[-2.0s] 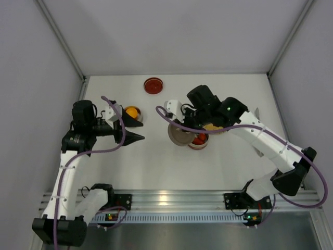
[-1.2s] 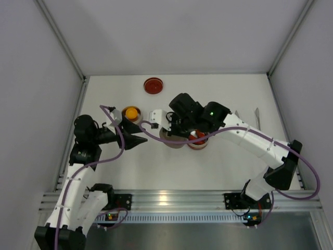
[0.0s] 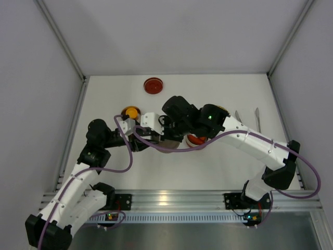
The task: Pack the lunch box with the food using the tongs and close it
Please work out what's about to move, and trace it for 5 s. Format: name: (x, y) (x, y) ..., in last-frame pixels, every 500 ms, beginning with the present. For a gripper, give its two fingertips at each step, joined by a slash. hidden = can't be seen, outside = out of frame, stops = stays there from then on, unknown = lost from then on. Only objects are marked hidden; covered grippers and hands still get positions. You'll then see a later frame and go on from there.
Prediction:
brown round lid: (167, 142) (166, 144) (165, 144) (164, 144) (153, 136) (134, 119) (131, 113) (131, 112) (134, 114) stops
robot's left gripper: (158, 133)/(159, 141) (160, 135)/(161, 144) (161, 136)/(162, 141) (161, 139)/(161, 139) (157, 140)/(157, 140) (129, 117)/(129, 117) (127, 107)/(127, 107) (128, 109)/(129, 109) (129, 112)/(129, 112) stops
robot's right gripper: (165, 137)/(165, 136) (162, 140)/(162, 139) (162, 139)/(162, 139) (161, 139)/(161, 138) (175, 134)/(178, 111) (200, 124)/(210, 106) (199, 127)/(210, 112) (198, 128)/(208, 113) stops

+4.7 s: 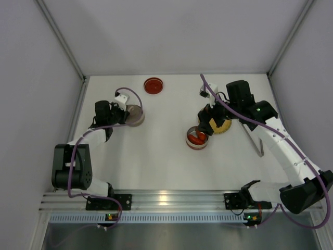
brown round lid: (134, 115) (134, 113) (135, 112) (135, 112) (135, 112) (135, 112) (135, 110) (134, 104) (135, 109) (135, 113) (135, 113)
robot's left gripper: (129, 113)/(129, 113) (130, 112)/(131, 112) (131, 115)/(131, 115) (130, 116)/(133, 117) (128, 113)/(134, 114) (128, 109)/(135, 111) (133, 111)/(133, 111) (133, 102)/(133, 102) (128, 109)/(128, 109) (131, 110)/(132, 110) (132, 109)/(133, 108)
robot's right gripper: (197, 129)/(207, 114) (197, 129)/(207, 114) (197, 129)/(207, 114) (197, 129)/(206, 114) (196, 130)/(206, 115) (196, 131)/(206, 116) (196, 133)/(206, 118) (197, 134)/(206, 120) (197, 136)/(207, 121) (198, 137)/(207, 123) (199, 137)/(209, 124)

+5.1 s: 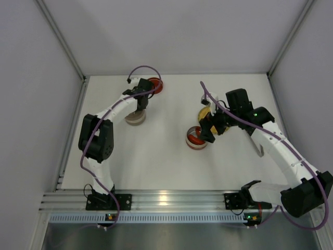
brown round lid: (135, 114) (135, 114) (135, 114) (135, 115) (135, 115) (140, 116) (145, 137) (148, 163) (148, 169) stops
round container with orange food: (135, 115) (135, 115) (135, 116) (135, 116) (135, 117) (141, 118) (145, 139) (148, 165) (149, 171) stops
robot's left gripper: (133, 109)/(133, 109) (134, 109)/(134, 109) (134, 110)/(134, 110) (133, 111)/(134, 111) (134, 113)/(134, 113) (139, 114)/(139, 114) (143, 134)/(143, 134) (146, 168)/(145, 170) (147, 169)/(146, 174) (147, 168)/(143, 178) (149, 165)/(149, 166)

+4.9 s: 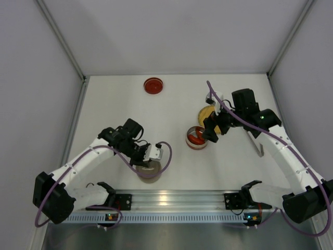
red round lid: (153, 85) (153, 85) (153, 85) (153, 85) (153, 85) (153, 92) (158, 102) (171, 122) (177, 133) (182, 132) (184, 140)
robot's left gripper: (149, 167)/(149, 167) (148, 163)/(146, 171) (149, 136)/(152, 147) (139, 86)/(151, 84) (137, 90)/(146, 87) (142, 93)/(142, 93) (149, 103)/(149, 103) (163, 122)/(163, 122) (171, 132)/(171, 132) (162, 128)/(171, 132) (159, 119)/(159, 136)
robot's right gripper: (202, 136)/(212, 122) (202, 136)/(212, 122) (202, 136)/(212, 122) (206, 134)/(218, 123) (209, 134)/(222, 124) (209, 134)/(221, 124) (218, 129)/(227, 111) (200, 139)/(197, 116) (184, 142)/(181, 132) (182, 136)/(181, 133) (188, 141)/(188, 137)

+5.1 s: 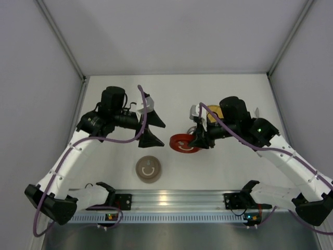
red round lid: (185, 143) (183, 145) (173, 125) (164, 117) (166, 102) (166, 83) (172, 89) (172, 91) (169, 91) (170, 92) (171, 94)
robot's left gripper: (165, 126)/(164, 143) (182, 140)/(181, 152) (177, 132)/(177, 136) (159, 112)/(161, 117) (163, 105)/(165, 109) (154, 74)/(158, 78) (171, 88)/(174, 91) (170, 92)/(172, 93) (166, 90)/(169, 91) (169, 91)/(173, 93) (171, 92)/(175, 93)
robot's right gripper: (188, 144)/(188, 141) (186, 146)/(186, 143) (190, 135)/(193, 124) (197, 110)/(201, 101) (193, 114)/(195, 104) (186, 110)/(193, 89) (179, 102)/(182, 88) (176, 96)/(180, 91) (176, 93)/(182, 89) (172, 95)/(179, 91) (171, 98)/(176, 95)

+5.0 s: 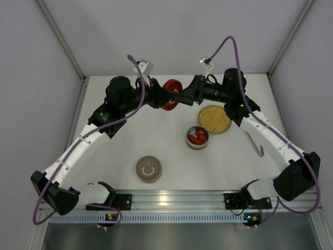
red round lid: (171, 95) (169, 95) (167, 98) (166, 98) (159, 108) (154, 91) (153, 79) (160, 89) (161, 90) (156, 82) (158, 80)
robot's left gripper: (171, 92)/(175, 93) (169, 90)/(172, 92) (168, 94)/(171, 96) (168, 94)/(171, 96) (162, 116)/(162, 119) (152, 75)/(155, 80) (160, 81)/(164, 86) (165, 89)/(168, 95) (164, 89)/(167, 95) (159, 80)/(162, 85) (160, 78)/(164, 84)
robot's right gripper: (171, 98)/(176, 96) (173, 98)/(176, 96) (175, 99)/(176, 97) (178, 100)/(181, 94) (188, 102)/(192, 91) (189, 104)/(195, 89) (179, 106)/(183, 84) (171, 109)/(173, 84) (164, 101)/(169, 78) (166, 99)/(170, 83) (166, 97)/(169, 79)

